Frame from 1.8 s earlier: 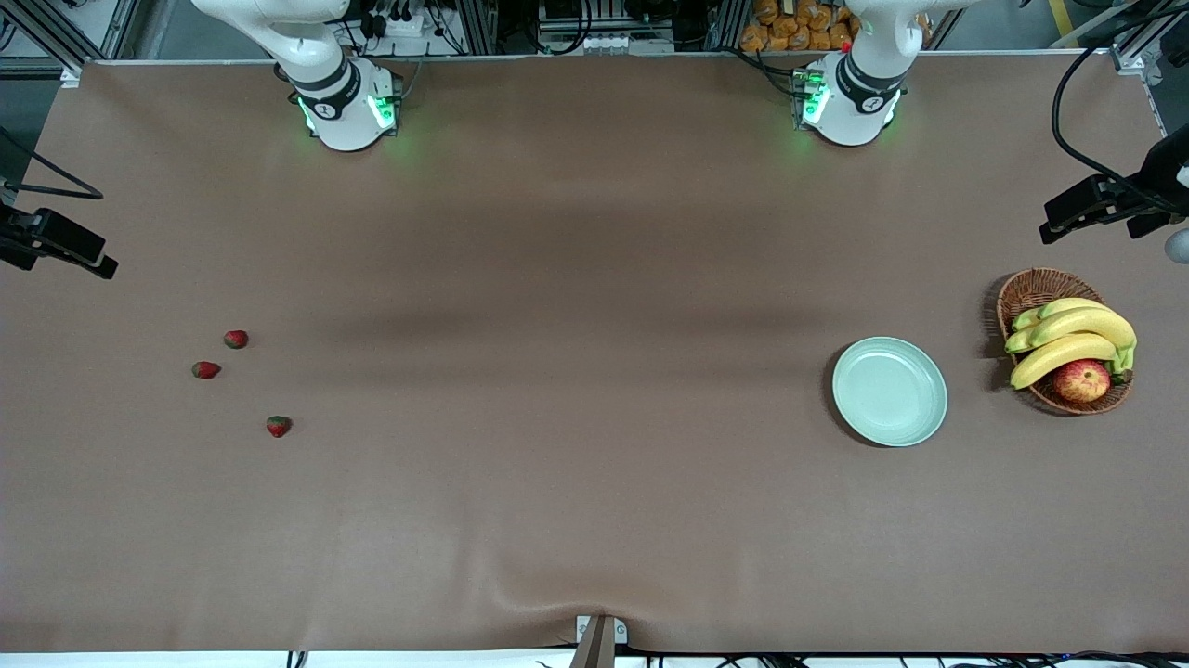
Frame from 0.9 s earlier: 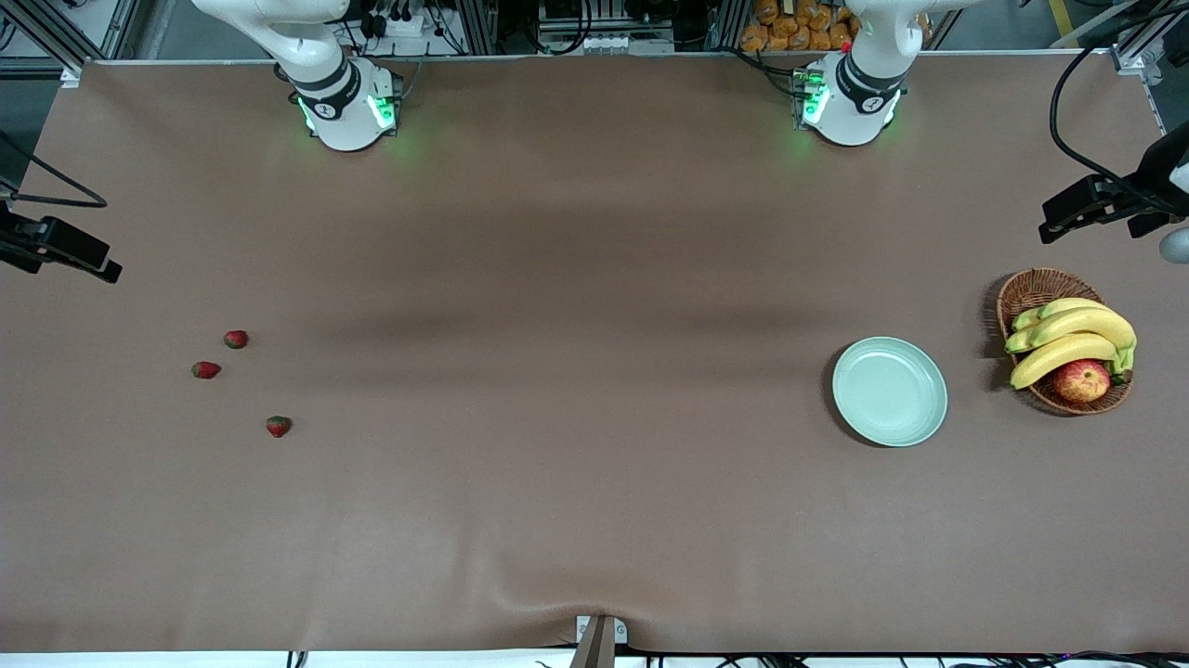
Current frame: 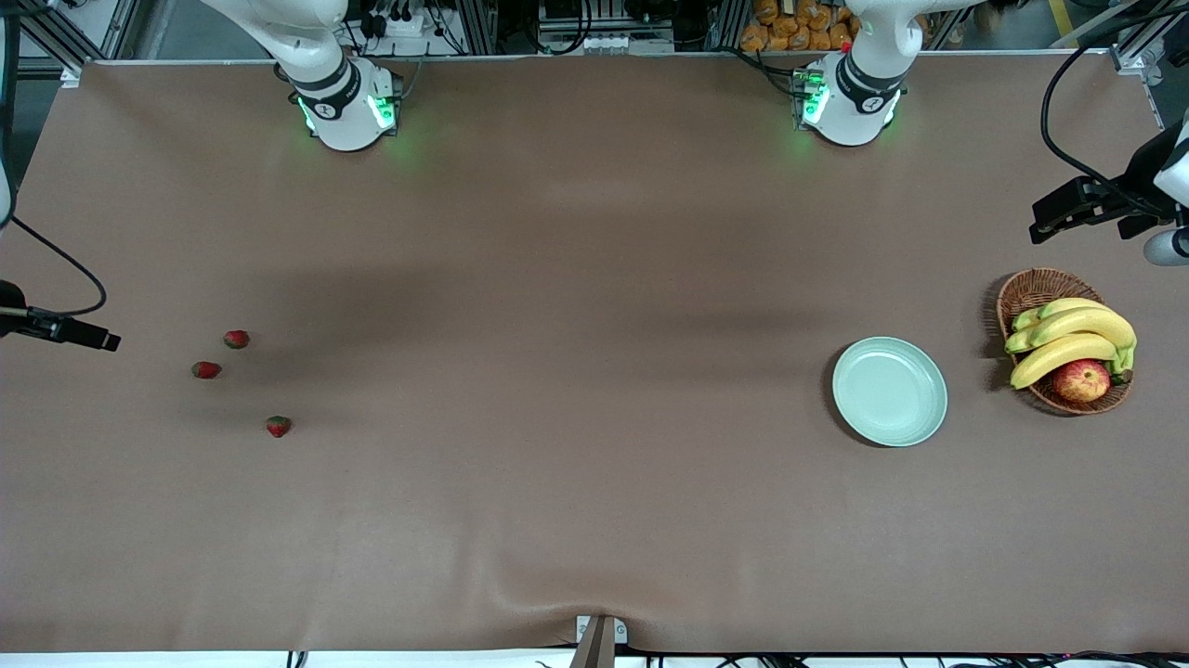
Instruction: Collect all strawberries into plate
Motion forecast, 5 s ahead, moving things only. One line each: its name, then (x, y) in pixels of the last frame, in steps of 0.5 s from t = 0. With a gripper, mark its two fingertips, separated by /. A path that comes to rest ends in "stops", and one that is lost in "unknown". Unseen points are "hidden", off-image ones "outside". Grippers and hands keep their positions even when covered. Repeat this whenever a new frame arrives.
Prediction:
red strawberry: (206, 369) (206, 369) (206, 369) (206, 369) (206, 369) (206, 369) hidden hidden (429, 414) (516, 412) (602, 413)
robot's left gripper: (1035, 238)/(1116, 233) (1036, 239)/(1117, 233) (1036, 239)/(1117, 234) (1036, 239)/(1117, 234) (1036, 240)/(1117, 234) (1034, 242)/(1114, 237) (1034, 243)/(1114, 237) (1033, 245)/(1113, 239) (1029, 251)/(1109, 246) (1022, 260)/(1100, 255) (1006, 275)/(1081, 271)
robot's right gripper: (58, 330)/(114, 343) (84, 352)/(133, 366) (109, 365)/(153, 378) (155, 369)/(194, 379) (186, 364)/(216, 372) (198, 368)/(217, 373) (195, 379)/(210, 382) (236, 410)/(250, 416) (374, 407)/(386, 418) (523, 406)/(533, 419) (638, 384)/(647, 397)

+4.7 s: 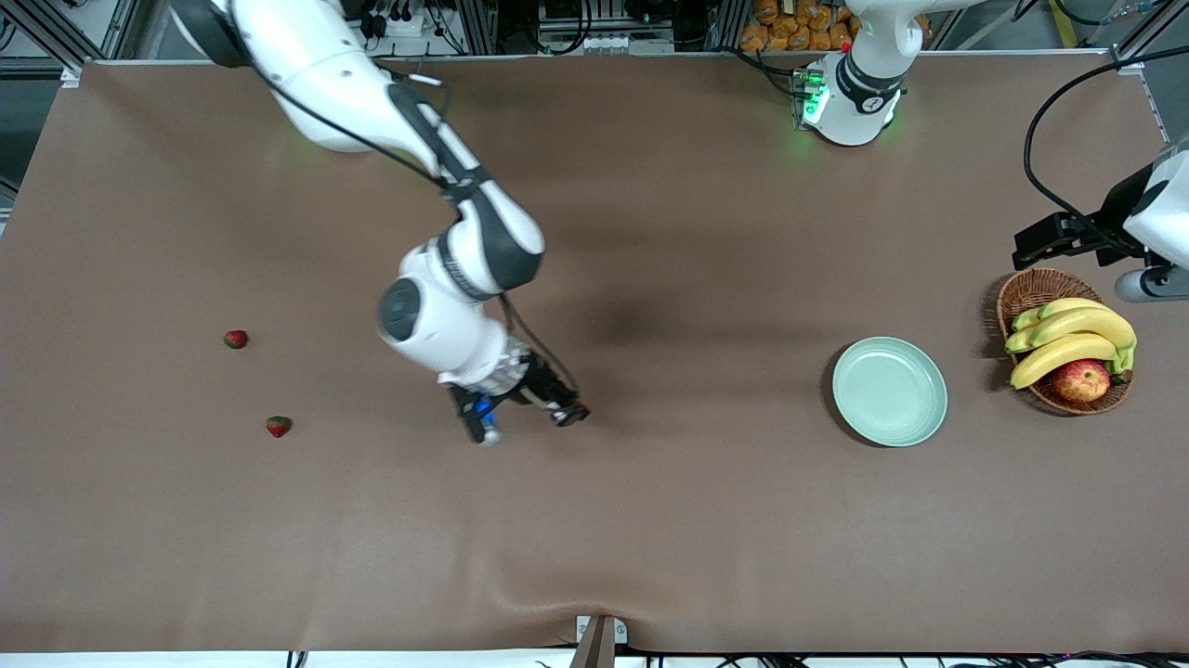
red strawberry: (578, 410) (620, 415) (663, 420) (683, 442) (693, 460) (693, 460) (693, 460) (693, 460) (693, 460) (693, 460) hidden
robot's left gripper: (1018, 264)/(1095, 260) (999, 282)/(1073, 278) (987, 294)/(1058, 291) (980, 297)/(1051, 294) (949, 311)/(1017, 308) (854, 346)/(918, 342) (787, 370)/(847, 370) (734, 379)/(790, 381) (662, 385)/(714, 389) (666, 444)/(715, 458) (677, 455)/(724, 474)
robot's right gripper: (575, 401)/(584, 414) (673, 370)/(681, 381) (681, 340)/(705, 364) (659, 365)/(684, 398) (559, 405)/(586, 445) (418, 416)/(458, 449) (276, 438)/(324, 458) (215, 433)/(266, 445) (236, 423)/(271, 429) (248, 424)/(280, 431) (268, 428)/(283, 431)

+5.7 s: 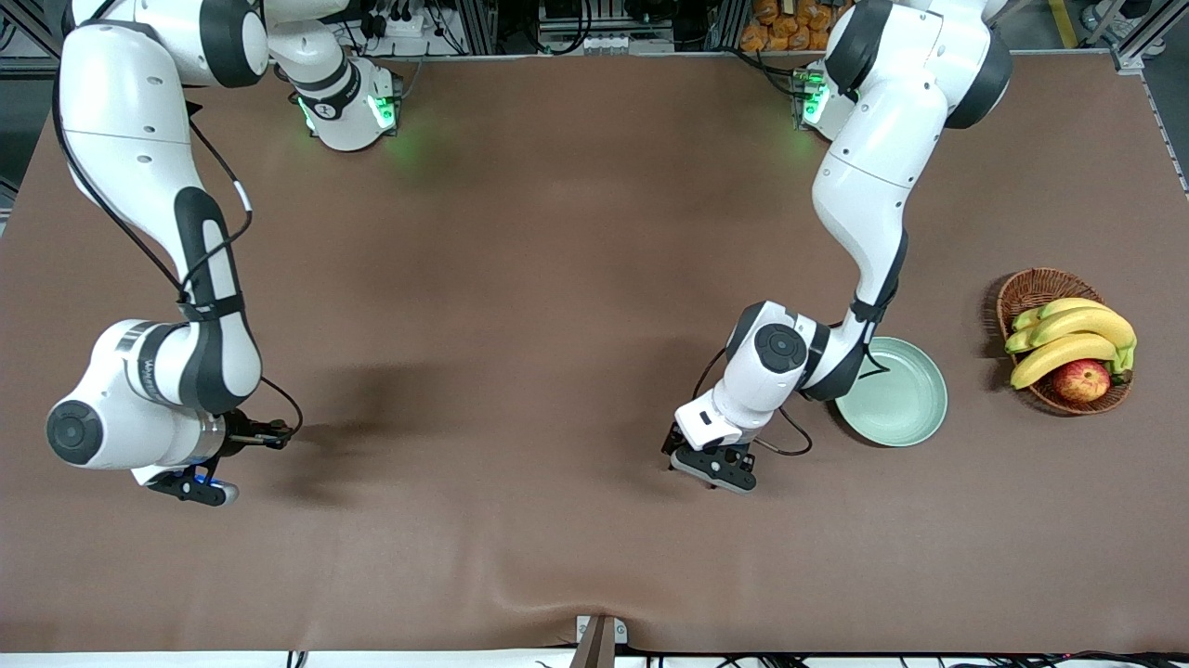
red strawberry: hidden hidden hidden hidden hidden hidden (907, 393) (897, 392) (891, 380) (894, 367) hidden
robot's left gripper: (671, 467)/(711, 485) (675, 470)/(706, 484) (680, 456)/(709, 469) (683, 455)/(708, 466) (691, 461)/(707, 467) (757, 447)/(775, 453) (852, 389)/(871, 392) (891, 386)/(909, 389) (873, 386)/(909, 392) (873, 383)/(927, 391) (799, 376)/(854, 381)
robot's right gripper: (271, 429)/(287, 433) (347, 425)/(360, 433) (394, 417)/(407, 427) (389, 419)/(401, 428) (389, 419)/(401, 429) (409, 416)/(420, 426) (514, 415)/(523, 428) (627, 388)/(635, 401) (685, 352)/(694, 365) (657, 358)/(683, 389) (540, 372)/(577, 406)

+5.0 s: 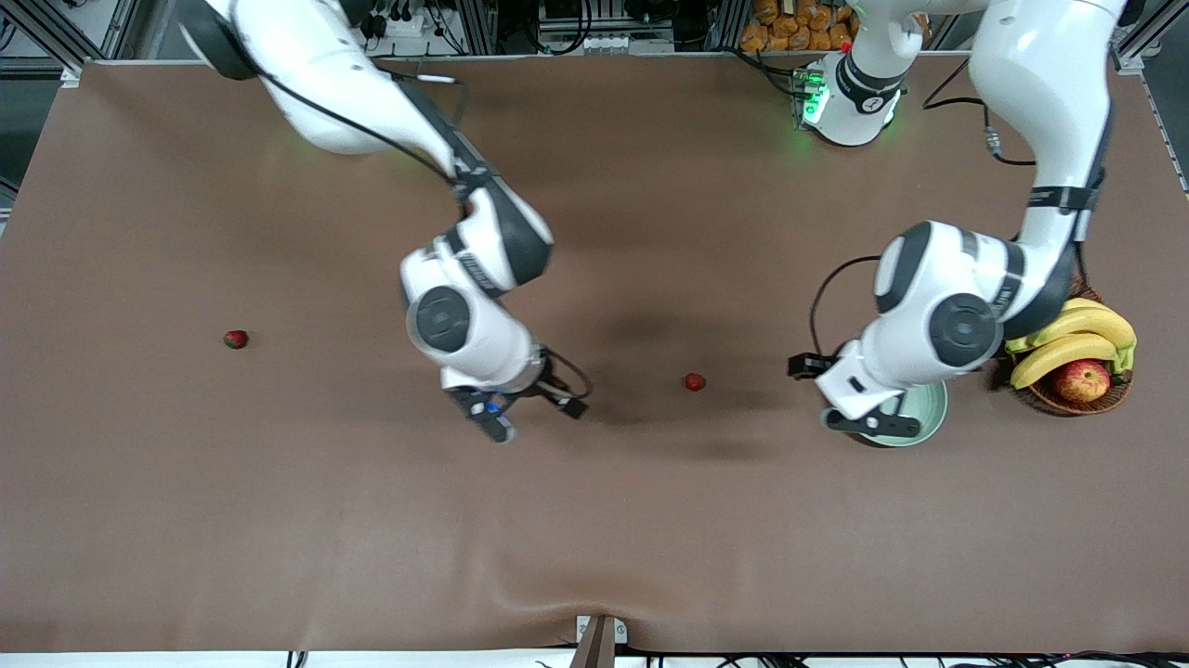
red strawberry: (236, 340) (236, 340) hidden (236, 340) (236, 340) hidden hidden hidden hidden (350, 379) (476, 382)
robot's left gripper: (797, 376)/(852, 381) (725, 375)/(778, 378) (677, 387)/(727, 384) (673, 387)/(719, 382) (672, 383)/(711, 379) (681, 383)/(704, 381) (686, 383)/(703, 382) (737, 380)/(755, 377) (818, 375)/(837, 372) (856, 373)/(874, 371) (880, 373)/(899, 371)
robot's right gripper: (537, 372)/(575, 405) (374, 377)/(420, 401) (237, 357)/(288, 371) (183, 349)/(235, 357) (179, 340)/(227, 344) (192, 339)/(232, 342) (211, 339)/(240, 342) (226, 345)/(242, 346) (243, 365)/(258, 368) (345, 381)/(358, 389) (470, 377)/(480, 389)

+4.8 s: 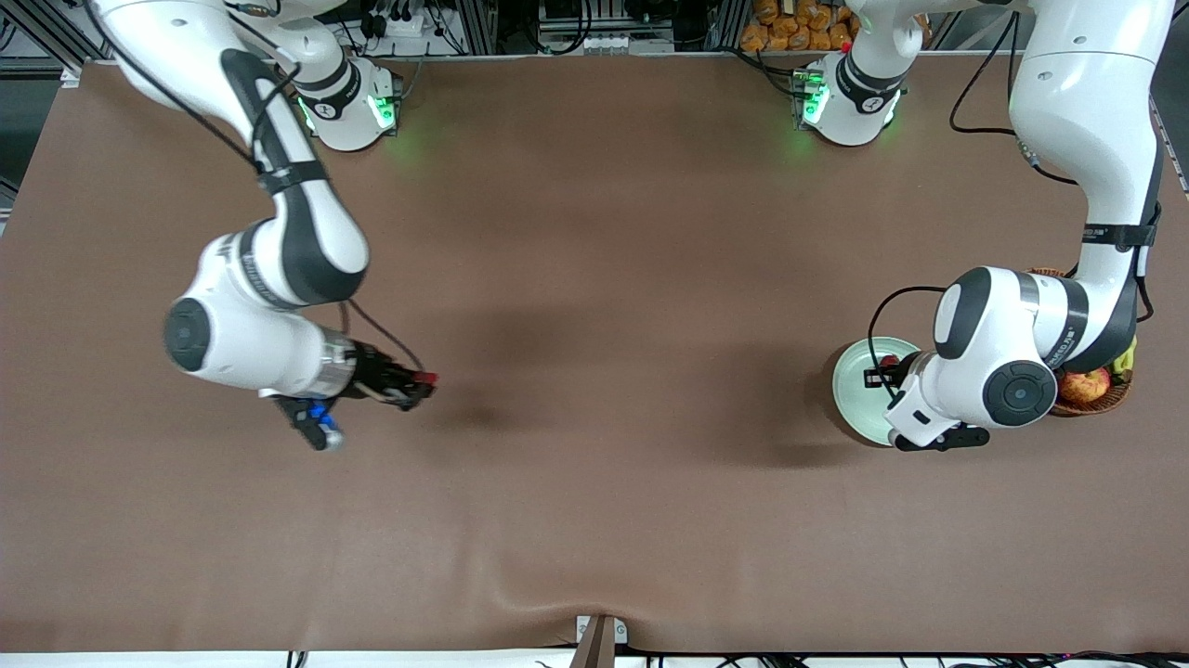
red strawberry: (425, 380) (545, 384) hidden hidden (646, 408) (646, 413) (645, 423) (645, 432) hidden hidden hidden
robot's left gripper: (878, 373)/(897, 372) (899, 374)/(918, 373) (907, 381)/(926, 380) (905, 394)/(922, 394) (894, 399)/(940, 398) (837, 392)/(889, 390) (715, 386)/(766, 381) (655, 426)/(705, 426) (619, 427)/(668, 439) (608, 421)/(651, 444) (616, 423)/(651, 444)
robot's right gripper: (419, 379)/(430, 390) (540, 380)/(549, 393) (632, 369)/(640, 382) (676, 353)/(684, 364) (678, 343)/(700, 373) (627, 363)/(651, 403) (523, 372)/(550, 419) (372, 372)/(406, 416) (238, 339)/(289, 370) (129, 265)/(196, 283) (118, 223)/(185, 240)

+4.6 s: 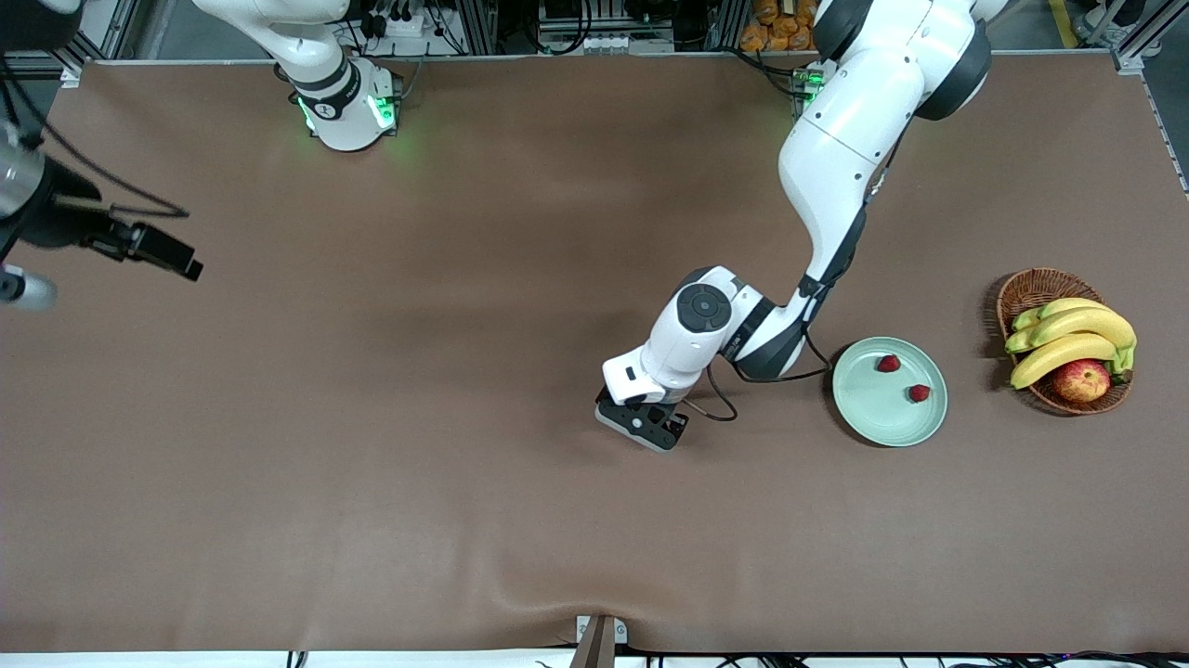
robot's left gripper: (607, 419)/(649, 443) (616, 424)/(650, 444) (629, 435)/(643, 443) (685, 456)/(701, 464) (777, 417)/(796, 422) (833, 389)/(851, 393) (879, 387)/(898, 391) (880, 387)/(918, 395) (882, 392)/(940, 403) stops
robot's right gripper: (129, 256)/(197, 274) (108, 226)/(174, 243) (71, 258)/(141, 269) (62, 253)/(138, 259) (69, 259)/(145, 264) (59, 256)/(137, 261) (49, 257)/(129, 259) (37, 255)/(117, 259) stops

